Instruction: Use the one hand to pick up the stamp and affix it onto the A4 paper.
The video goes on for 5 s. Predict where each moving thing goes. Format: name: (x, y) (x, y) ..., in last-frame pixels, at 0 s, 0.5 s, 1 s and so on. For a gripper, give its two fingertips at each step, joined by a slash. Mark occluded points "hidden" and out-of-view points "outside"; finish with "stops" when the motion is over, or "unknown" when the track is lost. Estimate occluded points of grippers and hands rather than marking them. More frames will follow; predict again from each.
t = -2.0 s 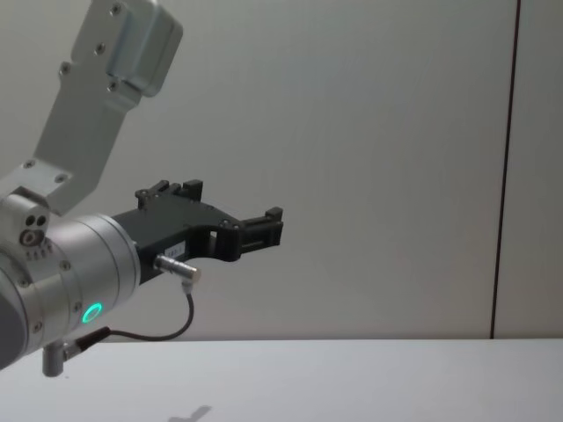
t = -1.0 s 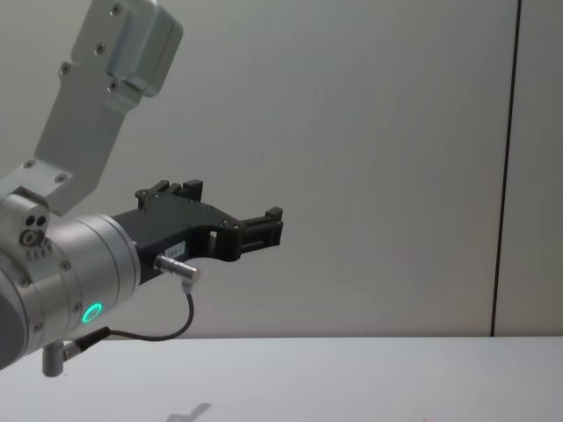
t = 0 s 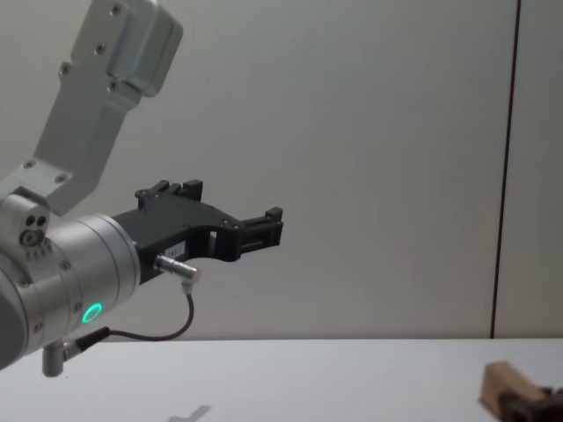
wooden stamp: (512, 395) hidden hidden hidden hidden (453, 397) (486, 347) (547, 387) hidden hidden hidden
right gripper: (505, 402)/(543, 395) outside outside outside outside outside (480, 362)/(514, 356) (551, 405)/(561, 401) outside outside outside

